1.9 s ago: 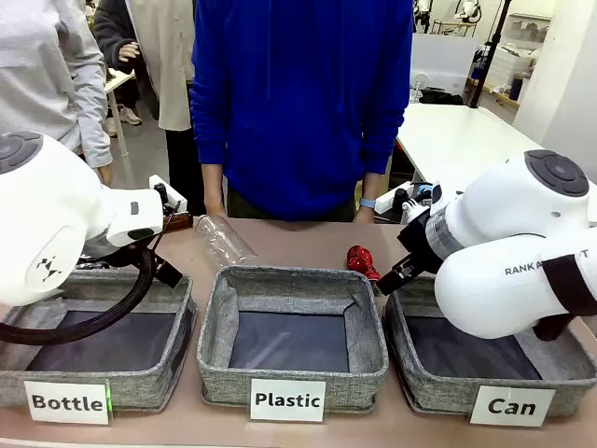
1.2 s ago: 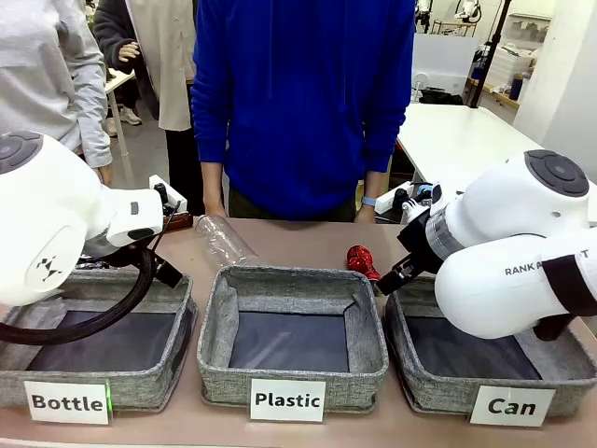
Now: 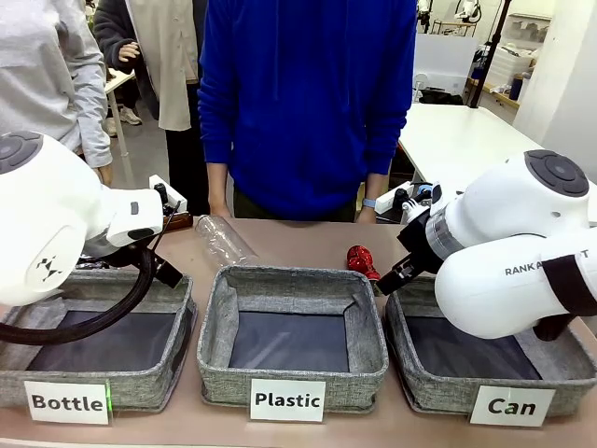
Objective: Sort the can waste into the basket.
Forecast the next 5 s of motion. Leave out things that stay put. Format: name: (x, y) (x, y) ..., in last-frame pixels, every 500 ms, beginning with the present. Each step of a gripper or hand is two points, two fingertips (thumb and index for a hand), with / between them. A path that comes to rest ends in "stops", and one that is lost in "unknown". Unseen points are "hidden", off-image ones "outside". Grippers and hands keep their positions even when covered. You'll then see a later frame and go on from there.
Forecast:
large clear plastic bottle: (229, 247) (229, 247) (229, 247) (229, 247) (229, 247) (229, 247) (235, 247) (249, 228) (261, 230) (271, 303) (289, 329)
hand on the left: (231, 224)/(223, 235) (233, 224)/(224, 235) (234, 224)/(225, 235) (233, 224)/(225, 235) (242, 196)/(237, 208) (250, 210)/(241, 222) (255, 233)/(233, 248) (257, 208)/(228, 242) (257, 212)/(225, 255) (261, 278)/(215, 305) (272, 234)/(245, 258)
robot's left gripper: (177, 284)/(144, 262) (178, 287)/(146, 265) (159, 257)/(136, 252) outside outside outside stops
robot's right gripper: (411, 265)/(379, 287) (411, 265)/(380, 287) (436, 261)/(405, 264) (589, 242)/(590, 202) outside outside outside (517, 248)/(474, 224) (436, 247)/(390, 242) (431, 247)/(386, 241) (531, 263)/(490, 250)

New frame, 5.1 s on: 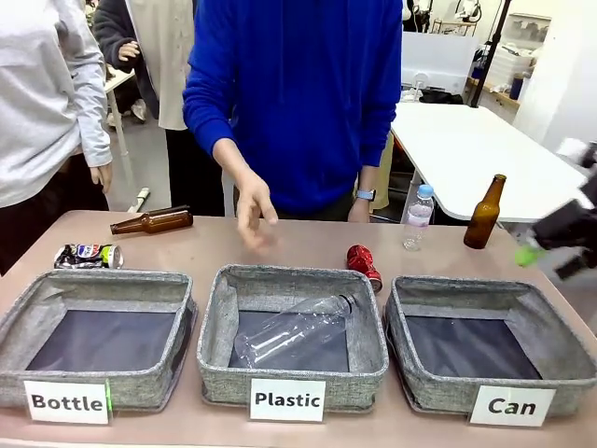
crushed red can: (365, 270) (365, 270) (365, 270) (365, 270) (365, 270) (365, 270) (365, 269) (366, 262) (364, 241) (389, 260) (471, 288)
brown glass bottle: (484, 215) (484, 215) (484, 215) (484, 215) (484, 215) (484, 215) (484, 215) (484, 215) (478, 208) (440, 176) (370, 156)
hand on the left: (274, 221)/(252, 245) (241, 217)/(232, 229) (221, 218)/(214, 230) (214, 219)/(206, 231) (212, 219)/(204, 231) (215, 219)/(207, 231) (220, 220)/(212, 232) (227, 220)/(220, 232) (229, 220)/(221, 232) (229, 220)/(222, 232) (234, 219)/(226, 232)
hand on the right: (349, 222)/(355, 234) (334, 223)/(341, 235) (327, 222)/(334, 234) (323, 222)/(330, 233) (325, 223)/(332, 234) (329, 223)/(336, 234) (334, 223)/(340, 234) outside (475, 212)/(498, 208) (425, 176)/(448, 180) (358, 149)/(359, 164)
robot's right gripper: (557, 274)/(517, 258) (543, 272)/(503, 260) (410, 251)/(369, 256) (389, 233)/(348, 241) (387, 247)/(346, 252) (385, 265)/(348, 269) (368, 273)/(360, 273) (370, 268)/(352, 270) (363, 229)/(344, 231) (390, 273)/(371, 281) (468, 297)/(454, 307)

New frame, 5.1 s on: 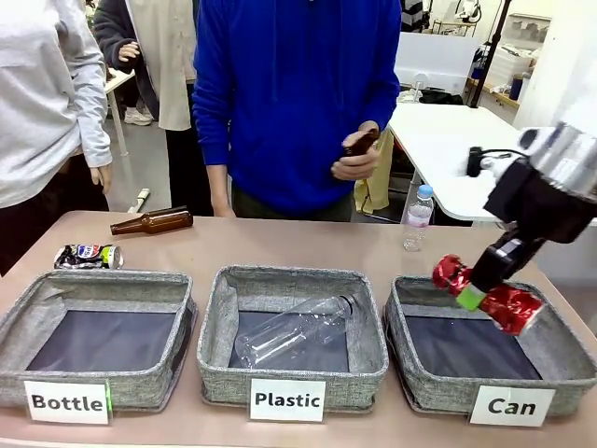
crushed red can: (488, 294) (521, 292) (521, 287) (486, 349) (479, 361) stops
brown glass bottle: (355, 152) (317, 154) (308, 158) (193, 211) (115, 297) (109, 327) stops
hand on the left: (235, 219)/(227, 232) (278, 172)/(282, 203) (298, 155)/(302, 188) (213, 193)/(181, 210) (145, 274)/(102, 288) (138, 308)/(92, 323) (188, 234)/(163, 249) (213, 212)/(203, 225) (208, 220)/(199, 232) stops
hand on the right: (344, 144)/(341, 161) (302, 145)/(300, 161) (303, 143)/(297, 169) (337, 207)/(343, 219) (352, 220)/(358, 229) (351, 219)/(357, 228) (343, 221)/(350, 231) (327, 224)/(335, 235) stops
robot's right gripper: (481, 295)/(466, 303) (515, 286)/(505, 297) (504, 281)/(518, 305) (497, 278)/(524, 314) (496, 282)/(516, 321) (488, 280)/(486, 284) (518, 251)/(514, 206) (571, 261)/(574, 206) (580, 265)/(585, 208) stops

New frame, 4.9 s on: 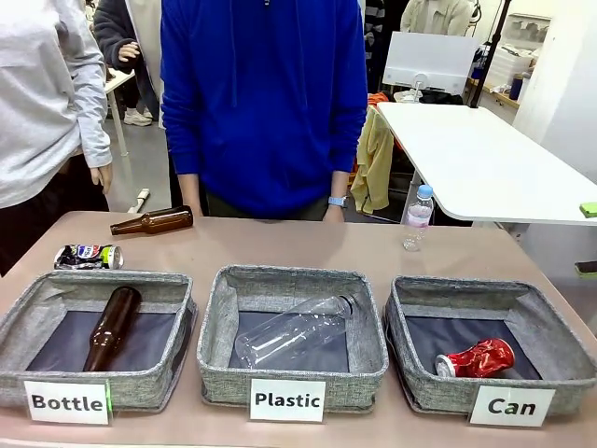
brown glass bottle: (155, 222) (155, 222) (155, 222) (155, 222) (158, 219) (163, 216) (170, 210) (183, 201) (149, 259) (153, 319) (153, 332)
hand on the left: (202, 222)/(195, 234) (212, 221)/(204, 233) (235, 216)/(227, 227) (241, 186)/(235, 203) (216, 192)/(203, 208) (185, 209)/(163, 222) (166, 214)/(146, 231) (165, 201)/(164, 233) (145, 247)/(116, 297) (166, 313)/(146, 347) (194, 268)/(181, 291)
hand on the right: (324, 225)/(330, 237) (328, 225)/(335, 237) (338, 226)/(345, 238) (343, 227)/(349, 239) (343, 228)/(349, 240) (342, 228)/(348, 240) (341, 228)/(348, 240) (341, 228)/(348, 240) (340, 226)/(347, 238) (339, 223)/(345, 234) (335, 223)/(342, 235)
robot's left gripper: outside outside (35, 231)/(13, 233) (70, 248)/(37, 239) (74, 244)/(41, 236) outside outside outside outside outside outside

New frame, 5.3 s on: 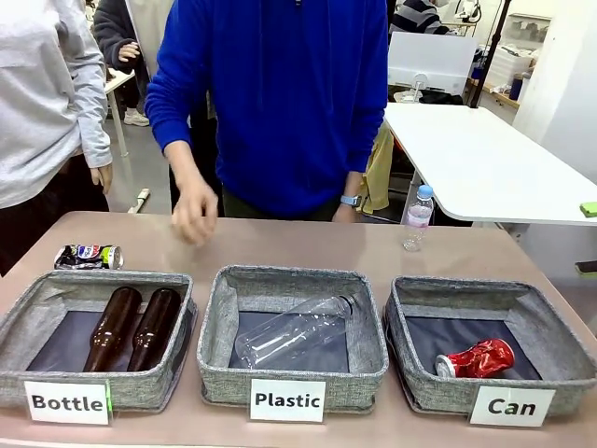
small water bottle with blue cap: (418, 218) (418, 218) (418, 218) (418, 218) (418, 218) (418, 218) (418, 218) (418, 218) (365, 217) (299, 263) (262, 303)
crushed black Pepsi can: (89, 258) (89, 258) (89, 258) (89, 258) (89, 258) (89, 258) (89, 258) (89, 258) (90, 258) (84, 233) (36, 201)
hand on the left: (213, 224)/(202, 242) (222, 220)/(213, 232) (204, 221)/(198, 233) (206, 224)/(198, 236) (210, 223)/(203, 235) (216, 222)/(208, 234) (223, 222)/(216, 234) (229, 222)/(221, 234) (229, 220)/(222, 232) (229, 218)/(221, 228) (231, 217)/(223, 226)
hand on the right: (333, 224)/(340, 236) (323, 225)/(329, 237) (322, 225)/(329, 237) (327, 228)/(334, 240) (329, 226)/(336, 238) (338, 223)/(345, 235) (367, 215)/(392, 221) (403, 209)/(445, 209) (359, 207)/(362, 235) (284, 252)/(303, 291) (254, 270)/(277, 316)
robot's left gripper: outside outside (34, 238)/(36, 225) (64, 238)/(76, 210) (64, 239)/(76, 210) (71, 248)/(82, 219) (85, 273)/(97, 245) (92, 281)/(103, 255) (99, 272)/(102, 265) (99, 264)/(101, 257) (69, 215)/(69, 215)

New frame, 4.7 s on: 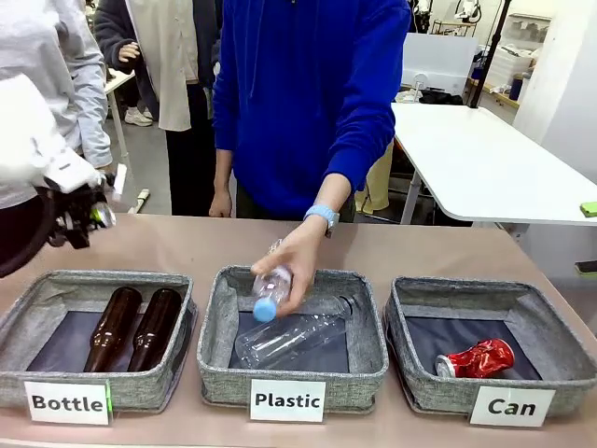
small water bottle with blue cap: (273, 281) (254, 318) stops
crushed black Pepsi can: (81, 223) (6, 186) (3, 217) (6, 203) (145, 174) (311, 189) (434, 240) (503, 300) (500, 293) (481, 313) (441, 321)
hand on the left: (229, 217)/(221, 226) (232, 217)/(224, 227) (230, 217)/(222, 229) (222, 220)/(215, 232) (209, 221)/(201, 233) (203, 221)/(195, 234) (205, 222)/(198, 234) outside outside outside outside
hand on the right: (254, 270)/(280, 313) (255, 270)/(274, 318) (313, 233)/(317, 278) (335, 225)/(341, 244) (331, 223)/(338, 233) (324, 224)/(331, 235) (327, 224)/(334, 235) outside (362, 225)/(368, 236) (381, 228)/(388, 239) (381, 233)/(387, 245)
robot's left gripper: (95, 245)/(96, 244) (30, 219)/(30, 219) (13, 254)/(13, 254) (4, 248)/(4, 248) (146, 208)/(146, 208) (379, 201)/(379, 201) (473, 248)/(473, 248) (516, 336)/(516, 336) (511, 329)/(500, 305) (512, 329)/(496, 294) (499, 296)/(482, 263)
robot's right gripper: (579, 265)/(584, 208) (580, 265)/(584, 208) (580, 265)/(584, 208) (580, 265)/(584, 208) (580, 265)/(584, 208) (581, 265)/(586, 208) outside outside outside stops

